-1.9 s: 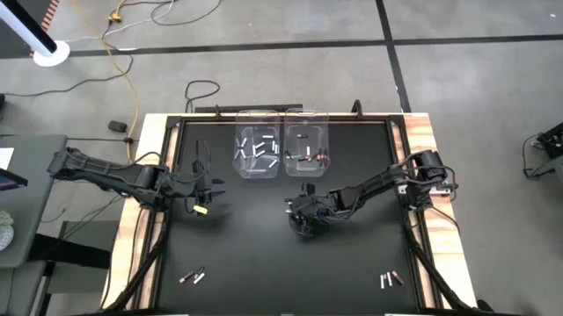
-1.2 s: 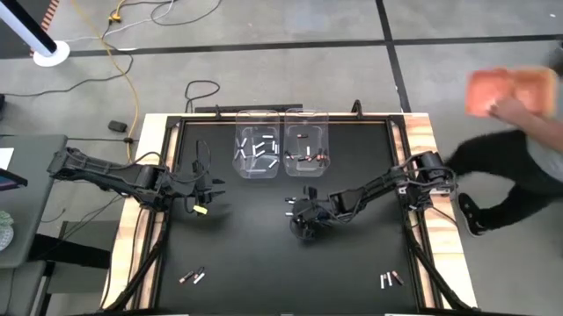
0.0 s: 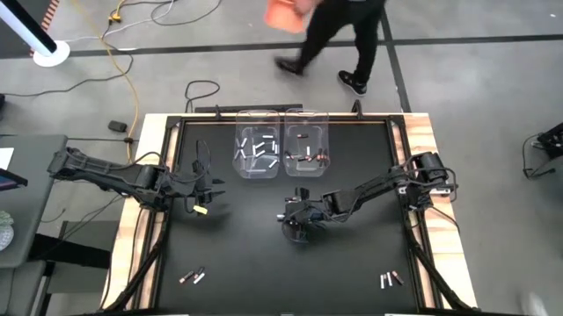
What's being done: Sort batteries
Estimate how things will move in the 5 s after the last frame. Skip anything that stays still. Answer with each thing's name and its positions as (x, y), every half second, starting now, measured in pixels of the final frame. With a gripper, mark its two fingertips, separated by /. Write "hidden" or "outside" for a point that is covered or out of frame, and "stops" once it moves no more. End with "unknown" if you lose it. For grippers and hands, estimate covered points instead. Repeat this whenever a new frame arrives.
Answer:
white battery: (282, 216) (280, 214) (264, 189) (260, 157) (259, 152) (259, 153) hidden hidden (255, 139) (252, 136) (250, 134)
robot's right gripper: (284, 220)/(284, 219) (283, 217)/(283, 216) (266, 199)/(266, 198) (261, 144)/(261, 143) (256, 141)/(256, 140) (259, 147)/(260, 146) (261, 148)/(262, 145) (263, 142)/(265, 139) (279, 137)/(281, 133) (306, 177)/(308, 173) (326, 215)/(328, 212)

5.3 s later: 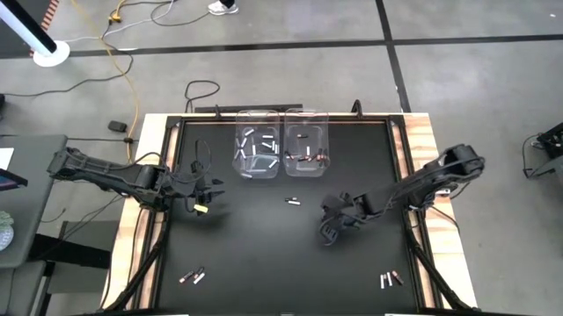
robot's right gripper: (322, 222)/(324, 219) (307, 222)/(309, 219) (304, 215)/(307, 207) (298, 214)/(300, 205) (300, 214)/(303, 206) (304, 207)/(306, 201) (294, 211)/(295, 204) (291, 212)/(292, 205) (287, 220)/(288, 213) stops

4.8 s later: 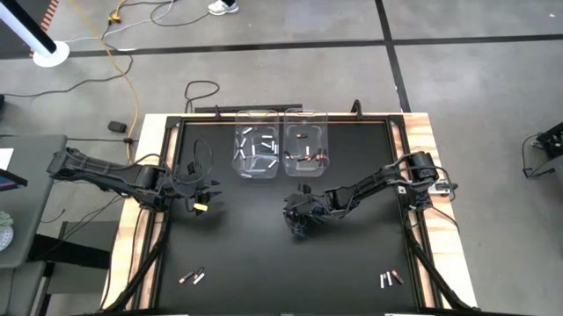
robot's left gripper: (221, 185)/(222, 193) (221, 185)/(222, 193) (221, 185)/(223, 193) (221, 185)/(223, 193) (221, 185)/(222, 193) (221, 185)/(222, 193) (221, 185)/(222, 193) (221, 185)/(222, 193) (221, 185)/(222, 193) (221, 185)/(223, 193) (236, 183)/(238, 191)
robot's right gripper: (286, 217)/(286, 215) (284, 205)/(284, 204) (263, 173)/(264, 171) (238, 132)/(239, 131) (251, 144)/(252, 143) (250, 146)/(253, 142) (250, 147)/(254, 142) (254, 132)/(258, 127) (279, 154)/(283, 148) (306, 195)/(310, 190) (330, 208)/(334, 203)

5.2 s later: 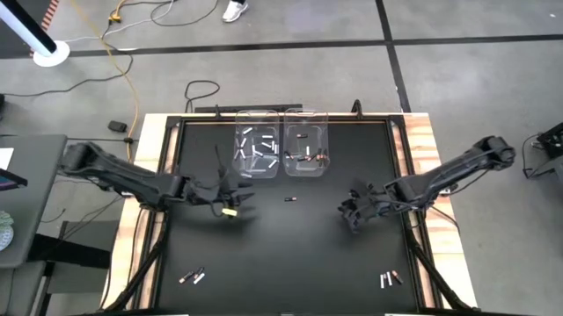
black and copper battery: (290, 199) (290, 199) (290, 199) (291, 200) (291, 202) (293, 198) (297, 164) (302, 135) hidden hidden hidden
robot's left gripper: (252, 186)/(253, 194) (283, 197)/(285, 205) (298, 198)/(300, 205) (293, 201)/(294, 208) (292, 206)/(292, 208) (297, 204)/(297, 205) (296, 161)/(297, 162) (303, 133)/(304, 135) (307, 144)/(307, 145) (307, 140)/(308, 143) (308, 134)/(309, 140)
robot's right gripper: (338, 210)/(341, 205) (345, 208)/(348, 203) (348, 206)/(350, 202) (348, 209)/(351, 204) (348, 209)/(351, 204) (349, 210)/(352, 205) (347, 209)/(351, 205) (337, 206)/(342, 203) (336, 202)/(341, 200) stops

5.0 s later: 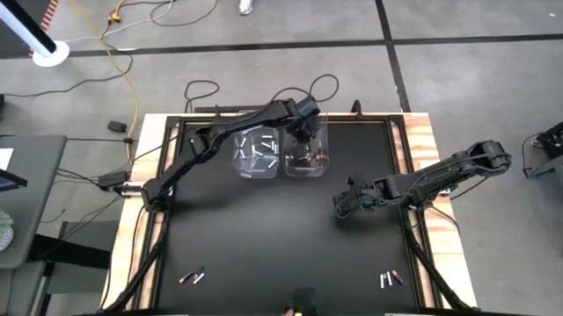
robot's left gripper: (308, 134)/(309, 140) (310, 122)/(313, 128) (317, 176)/(318, 181) (290, 193)/(292, 198) (251, 194)/(253, 199) (230, 205)/(231, 210) (225, 211)/(226, 216) (226, 209)/(227, 214) (226, 208)/(228, 212) (227, 204)/(228, 209) (227, 202)/(229, 206)
robot's right gripper: (336, 200)/(341, 198) (336, 200)/(341, 198) (339, 207)/(343, 204) (349, 213)/(353, 209) (348, 217)/(353, 215) (351, 240)/(357, 239) (369, 278)/(376, 277) (378, 290)/(385, 288) (379, 287)/(386, 285) (383, 281)/(390, 280) (394, 276)/(401, 274)

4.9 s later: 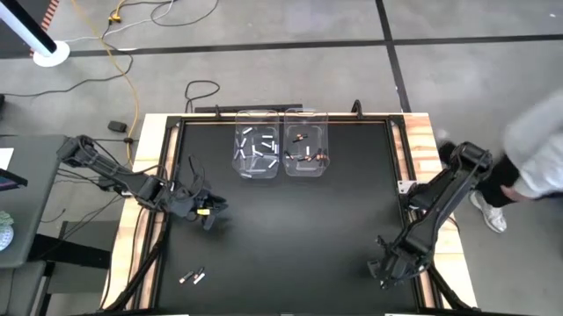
robot's left gripper: (227, 203)/(228, 207) (227, 201)/(229, 205) (227, 200)/(229, 205) (227, 200)/(229, 205) (227, 201)/(229, 205) (227, 201)/(229, 205) (227, 201)/(229, 205) (227, 201)/(228, 206) (229, 186)/(230, 191) (226, 174)/(229, 178) (226, 173)/(229, 178)
robot's right gripper: (392, 273)/(399, 272) (403, 281)/(410, 278) (399, 285)/(405, 281) (395, 283)/(401, 279) (396, 278)/(398, 277) (394, 274)/(396, 273) (377, 253)/(380, 252) (333, 204)/(336, 204) (302, 130)/(305, 129) (296, 136)/(298, 135) (298, 150)/(300, 149)

